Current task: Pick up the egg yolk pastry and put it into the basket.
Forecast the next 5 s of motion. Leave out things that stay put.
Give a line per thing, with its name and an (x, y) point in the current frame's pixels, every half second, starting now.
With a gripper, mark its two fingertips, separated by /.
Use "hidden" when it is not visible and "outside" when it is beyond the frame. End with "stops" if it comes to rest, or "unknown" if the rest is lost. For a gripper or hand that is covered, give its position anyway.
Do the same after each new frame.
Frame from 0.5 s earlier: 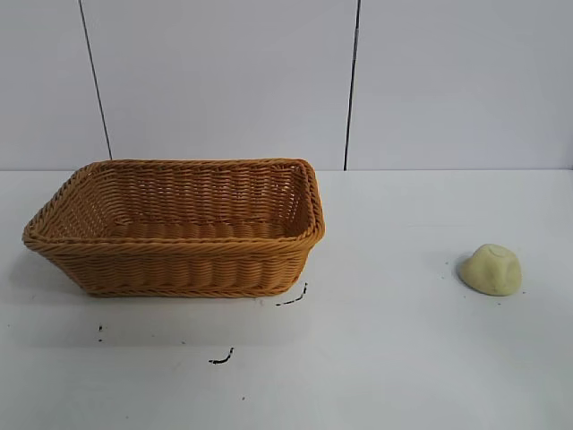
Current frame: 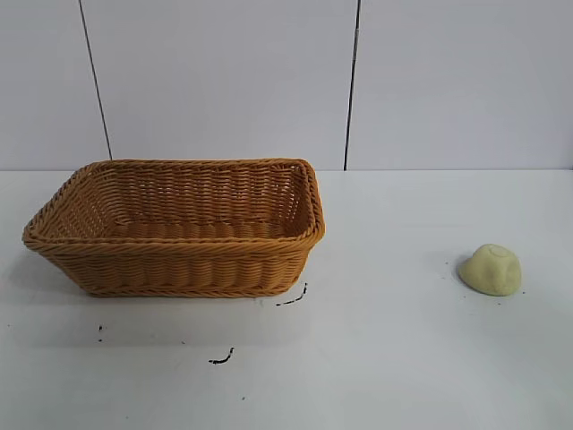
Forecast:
pale yellow egg yolk pastry: (492, 270) (492, 270) (492, 270) (492, 270) (492, 270) (492, 270) (493, 248) (500, 137) (442, 85) (274, 119) (196, 215)
robot's right gripper: outside outside outside (506, 166)/(559, 167) (470, 234)/(519, 232) (457, 259)/(500, 258) (469, 258)/(482, 258) (478, 122)/(491, 123) (420, 77)/(432, 77) (225, 111)/(238, 110) (176, 211)/(189, 208)

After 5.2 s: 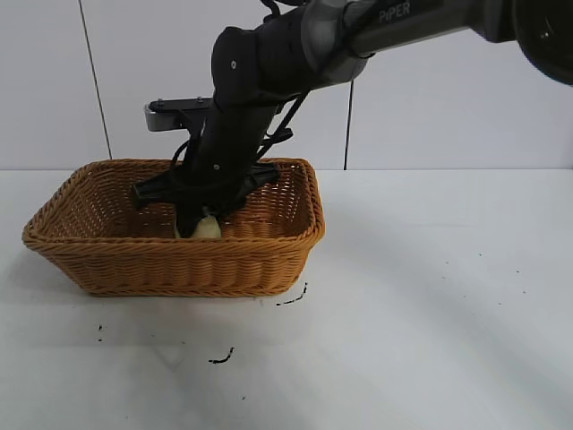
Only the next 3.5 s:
robot's right gripper: (175, 223)/(193, 218) (165, 161)/(215, 153) (306, 113)/(349, 110) (461, 115)/(507, 115) (472, 128)/(519, 130) outside outside outside

